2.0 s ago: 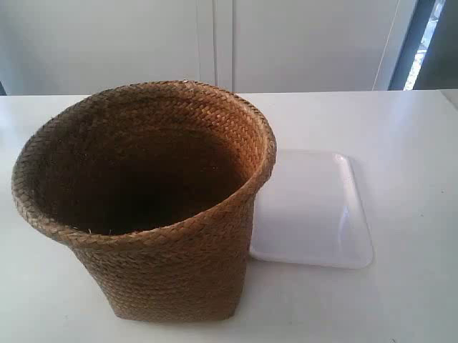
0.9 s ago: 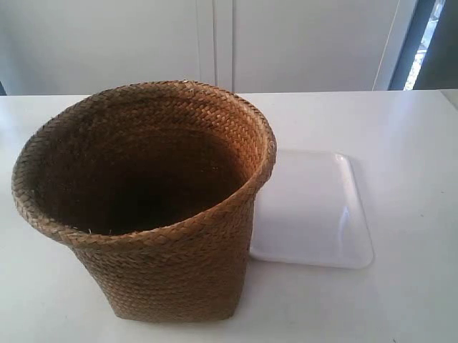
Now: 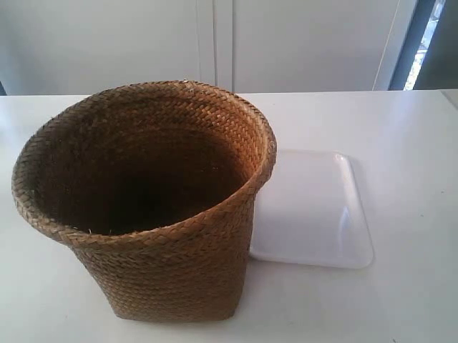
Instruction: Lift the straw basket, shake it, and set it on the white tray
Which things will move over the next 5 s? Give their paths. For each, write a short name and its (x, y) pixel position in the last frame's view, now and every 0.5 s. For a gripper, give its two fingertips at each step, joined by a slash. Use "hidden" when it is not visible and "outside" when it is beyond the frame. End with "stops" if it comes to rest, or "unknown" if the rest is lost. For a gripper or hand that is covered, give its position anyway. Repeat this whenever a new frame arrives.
robot's left gripper: outside outside outside outside outside outside outside outside outside outside (7, 110)/(41, 105)
robot's right gripper: outside outside outside (447, 15)/(447, 15) (444, 10)/(444, 10) (429, 24)/(429, 24) (429, 24)/(429, 24) (431, 41)/(431, 41) (378, 76)/(379, 76) (339, 49)/(354, 52) (289, 28)/(331, 43)

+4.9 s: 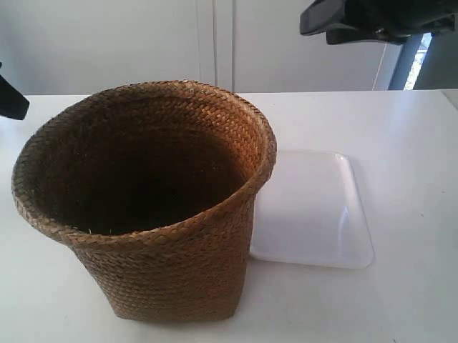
straw basket: (149, 196) (149, 196) (149, 196) (149, 196) (149, 196) (149, 196) (149, 196) (149, 196) (150, 196) (142, 183) (135, 144)
robot's left gripper: outside/(31, 103) (19, 126)/(52, 121) (19, 127)/(53, 122) (33, 141)/(66, 137) (34, 138)/(67, 134) (34, 138)/(67, 133) (36, 169)/(69, 164) (40, 161)/(73, 155) (42, 162)/(73, 157) (38, 145)/(52, 143) (12, 117)/(27, 115)
robot's right gripper: (298, 26)/(326, 36) (263, 57)/(310, 71) (239, 93)/(288, 112) (243, 107)/(293, 121) (248, 101)/(300, 111) (231, 136)/(288, 130) (236, 144)/(293, 137) (232, 155)/(289, 151) (234, 157)/(274, 155) (235, 155)/(243, 153) (232, 138)/(240, 136)

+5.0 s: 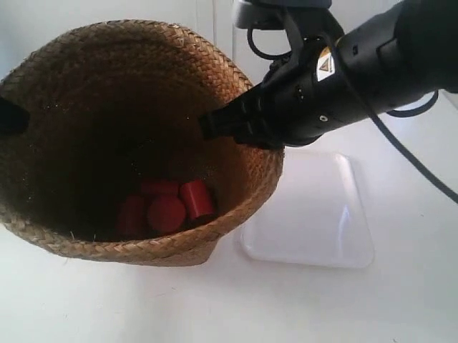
straw basket: (135, 144) (141, 141) (148, 139) (155, 136) (153, 116) (152, 97) (149, 112) (145, 137) (142, 161) (136, 168) (135, 167)
robot's left gripper: (12, 117)/(27, 115) (6, 93)/(20, 91) (42, 106)/(54, 105) (36, 93)/(48, 92) (26, 117)/(39, 116) (12, 87)/(24, 86) (11, 83)/(22, 82) (15, 103)/(27, 103) (1, 113)/(13, 110) outside/(1, 106) (5, 120)/(18, 118)
robot's right gripper: (232, 138)/(240, 136) (241, 120)/(249, 118) (259, 132)/(267, 129) (256, 130)/(264, 128) (257, 160)/(265, 157) (265, 119)/(274, 117) (249, 135)/(258, 133) (251, 164)/(259, 162) (251, 154)/(259, 151) (245, 152)/(253, 149) (238, 169)/(246, 167)

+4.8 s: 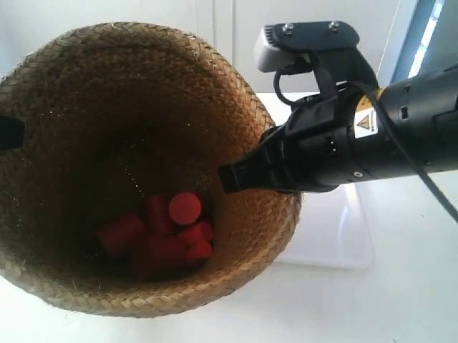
straw basket: (133, 171) (137, 160) (136, 149) (129, 148) (128, 157) (130, 158) (133, 153) (136, 132) (140, 84) (132, 144) (135, 89)
robot's left gripper: (6, 125)/(19, 123) outside/(7, 49) (6, 101)/(18, 99) (1, 102)/(13, 100) outside outside/(7, 97) outside/(7, 99) outside/(6, 102) outside/(1, 83) outside/(2, 95) outside/(1, 105)
robot's right gripper: (243, 169)/(252, 167) (242, 111)/(251, 109) (243, 140)/(252, 138) (236, 154)/(244, 151) (244, 78)/(253, 76) (250, 156)/(258, 154) (249, 155)/(257, 153) (247, 158)/(256, 156) (256, 134)/(265, 132) (248, 156)/(256, 154) (250, 140)/(259, 138)

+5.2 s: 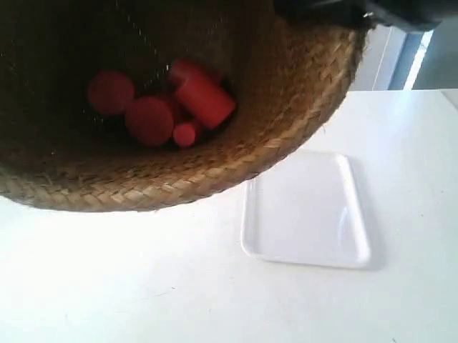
straw basket: (140, 36) (136, 106) (134, 148) (136, 147) (159, 136) (214, 111) (255, 100) (276, 109) (298, 119) (311, 125) (312, 128)
robot's left gripper: outside outside outside/(6, 132) outside outside (75, 50)/(86, 43) (169, 70)/(181, 65) (208, 88)/(221, 84) (215, 106)/(226, 102) (218, 107)/(229, 103) (208, 107)/(239, 99)
robot's right gripper: (263, 20)/(274, 19) (253, 121)/(261, 119) (257, 173)/(265, 170) (272, 26)/(282, 25) (263, 140)/(272, 138) (315, 88)/(323, 87) (363, 59)/(371, 58) (383, 81)/(391, 80) (388, 98)/(395, 97) (389, 101)/(396, 100) (381, 104)/(403, 101)

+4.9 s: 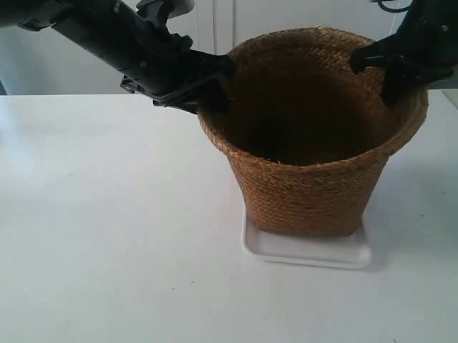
robot's left gripper: (210, 107)/(237, 100) (207, 103)/(243, 95) (206, 83)/(253, 72) (200, 81)/(249, 72) (171, 18)/(210, 12) outside outside outside outside outside outside
robot's right gripper: (386, 104)/(398, 102) (369, 101)/(410, 95) (361, 92)/(410, 84) (373, 48)/(429, 40) outside outside outside stops

